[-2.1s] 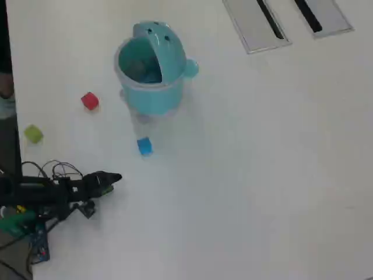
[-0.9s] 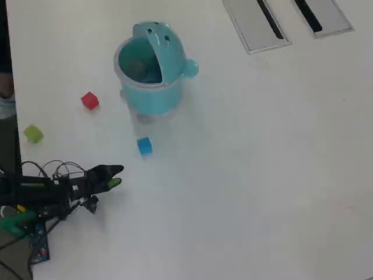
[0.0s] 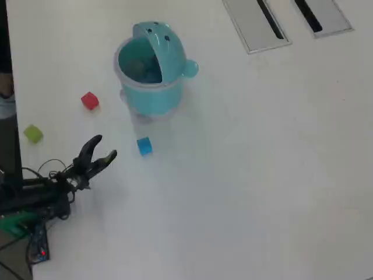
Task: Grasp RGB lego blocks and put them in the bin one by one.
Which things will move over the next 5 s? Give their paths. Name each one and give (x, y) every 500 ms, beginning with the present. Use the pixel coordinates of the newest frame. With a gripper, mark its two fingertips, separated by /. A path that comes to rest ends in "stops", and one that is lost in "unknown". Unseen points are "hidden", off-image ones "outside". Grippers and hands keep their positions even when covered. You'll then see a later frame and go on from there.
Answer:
red block: (90, 101) (90, 101) (90, 101) (90, 101) (90, 101) (90, 101) (90, 101) (90, 101) (91, 102) (88, 102) (84, 93)
gripper: (103, 135)/(112, 146) (93, 122)/(104, 131) (89, 102)/(101, 110) (71, 99)/(84, 102) (72, 100)/(84, 98) (70, 91)/(81, 87) (76, 93)/(85, 88) (80, 97)/(90, 92) (85, 102)/(95, 97) (84, 104)/(92, 101) (77, 96)/(86, 94)

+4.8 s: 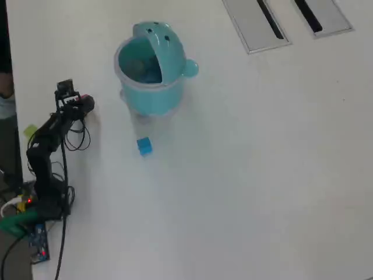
red block: (85, 101) (82, 80) (79, 58) (93, 41) (121, 44) (131, 44) hidden hidden hidden hidden hidden
gripper: (80, 102)/(88, 99) (75, 86)/(84, 85) (67, 56)/(78, 57) (87, 35)/(97, 38) (116, 37)/(126, 40) (127, 37)/(136, 40) (124, 37)/(135, 41) (100, 35)/(112, 38) (80, 54)/(93, 57) (53, 73)/(67, 74) (36, 98)/(50, 95)

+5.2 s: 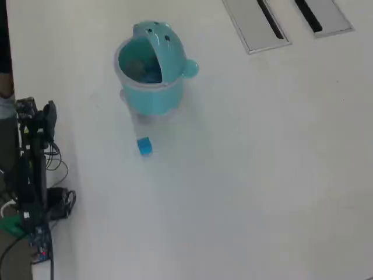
green block: (33, 134) hidden (33, 134) hidden hidden (37, 136) (38, 132) (36, 111) (41, 84) (53, 50) (79, 35)
gripper: (32, 106)/(46, 102) (30, 128)/(42, 122) (30, 141)/(41, 134) (28, 142)/(39, 135) (26, 138)/(36, 131) (27, 137)/(38, 130) (27, 137)/(38, 130) (29, 126)/(38, 123) (29, 86)/(40, 84) (44, 46)/(55, 48) (71, 29)/(82, 32)

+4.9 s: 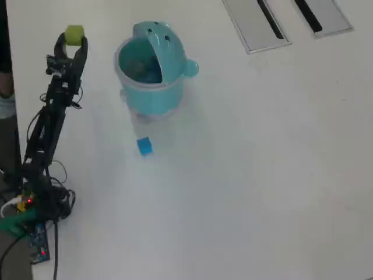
green block: (74, 35) (105, 36) (124, 41) (139, 53) (148, 70) (156, 82) stops
gripper: (67, 30)/(78, 32) (99, 29)/(109, 32) (114, 32)/(124, 36) (131, 46)/(139, 49) (123, 48)/(132, 51) (106, 74)/(117, 78) (105, 102)/(116, 106) (115, 109)/(125, 116) (123, 123)/(132, 130) (130, 134)/(138, 142) (139, 137)/(146, 145)

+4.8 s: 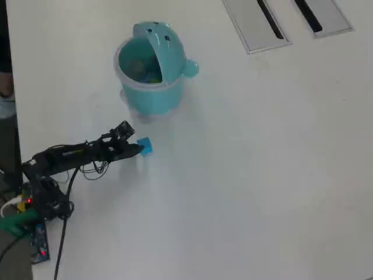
blue block: (145, 146) (145, 146) (145, 145) (140, 137) (128, 117) (117, 90) (114, 59) (126, 51) (135, 58) (147, 79) (147, 79)
gripper: (134, 134)/(142, 142) (140, 136)/(148, 145) (142, 139)/(149, 147) (139, 135)/(145, 140) (123, 111)/(130, 114) (113, 85)/(121, 89) (109, 47)/(118, 51) (122, 38)/(131, 42) (128, 46)/(136, 49) (120, 44)/(129, 47) (109, 40)/(119, 44)

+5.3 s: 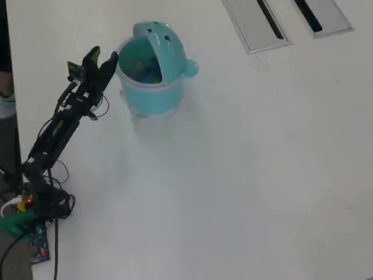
gripper: (99, 44)/(110, 48) (83, 51)/(96, 56) (75, 60)/(92, 70) (86, 86)/(102, 97) (99, 107)/(113, 117) (106, 135)/(118, 144) (107, 148)/(117, 156) (109, 151)/(117, 161) (122, 162)/(124, 172) (124, 171)/(120, 182) (121, 177)/(115, 188)

